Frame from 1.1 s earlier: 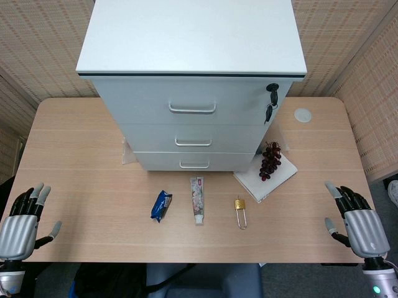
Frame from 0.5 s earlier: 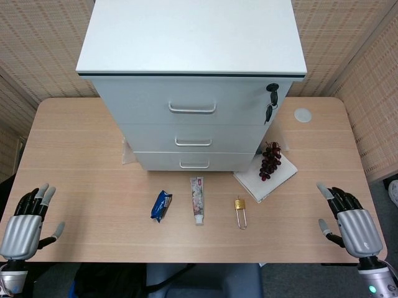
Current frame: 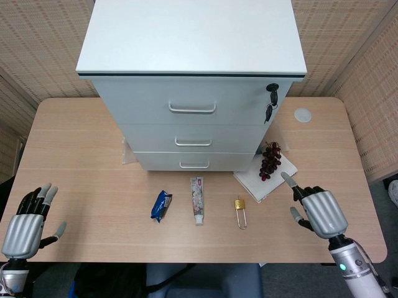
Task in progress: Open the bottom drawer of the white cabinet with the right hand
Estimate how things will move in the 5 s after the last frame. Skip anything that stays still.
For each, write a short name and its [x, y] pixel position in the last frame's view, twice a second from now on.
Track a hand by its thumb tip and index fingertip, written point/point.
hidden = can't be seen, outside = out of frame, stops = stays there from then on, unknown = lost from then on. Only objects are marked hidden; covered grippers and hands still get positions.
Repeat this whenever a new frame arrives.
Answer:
white cabinet drawer: [195, 156] [195, 156] [195, 156] [195, 156] [195, 158] [195, 159] [194, 164] [194, 171] [194, 177] [194, 181] [194, 184]
right robot hand: [292, 208]/[282, 173] [251, 193]/[238, 166] [223, 188]/[210, 165] [217, 187]/[204, 164] [215, 189]/[202, 167] [215, 191]/[203, 169] [217, 198]/[204, 177] [217, 209]/[203, 190] [215, 219]/[201, 202] [215, 227]/[200, 210] [217, 231]/[202, 214]

